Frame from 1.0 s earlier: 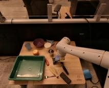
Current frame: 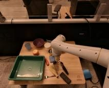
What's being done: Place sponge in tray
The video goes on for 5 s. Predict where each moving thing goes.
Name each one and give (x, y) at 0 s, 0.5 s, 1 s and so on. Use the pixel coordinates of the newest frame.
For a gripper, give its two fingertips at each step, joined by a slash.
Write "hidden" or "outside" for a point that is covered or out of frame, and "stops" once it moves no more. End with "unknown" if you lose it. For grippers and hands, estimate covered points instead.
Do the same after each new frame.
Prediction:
blue sponge: (53, 59) (51, 59) (49, 59) (46, 58) (44, 58) (42, 58) (40, 58) (38, 58) (36, 57) (35, 57) (33, 56)
robot's right gripper: (54, 59)/(54, 58) (51, 59)/(50, 58) (47, 59)/(47, 58) (45, 58)/(44, 58) (44, 58)/(43, 57) (42, 58)/(41, 56) (40, 57)/(40, 56) (39, 57)/(38, 56) (37, 57)/(36, 56) (35, 57)/(35, 56) (33, 57)/(32, 57)

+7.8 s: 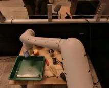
blue sponge: (27, 54) (26, 56) (26, 58) (27, 60) (27, 61) (28, 63) (30, 65) stops
robot's right gripper: (28, 54)/(26, 51) (26, 55)/(26, 54) (26, 57)/(26, 57) (27, 59)/(26, 58) (27, 60)/(26, 60) (28, 62)/(27, 62) (30, 64)/(29, 63) (34, 65)/(27, 63) (35, 65)/(24, 62) (35, 66)/(23, 63) (35, 66)/(23, 63)

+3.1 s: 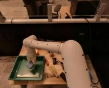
robot's right gripper: (30, 64)/(29, 63) (34, 65)/(26, 63) (35, 65)/(24, 63) (35, 66)/(23, 63) (34, 66)/(23, 63) stops

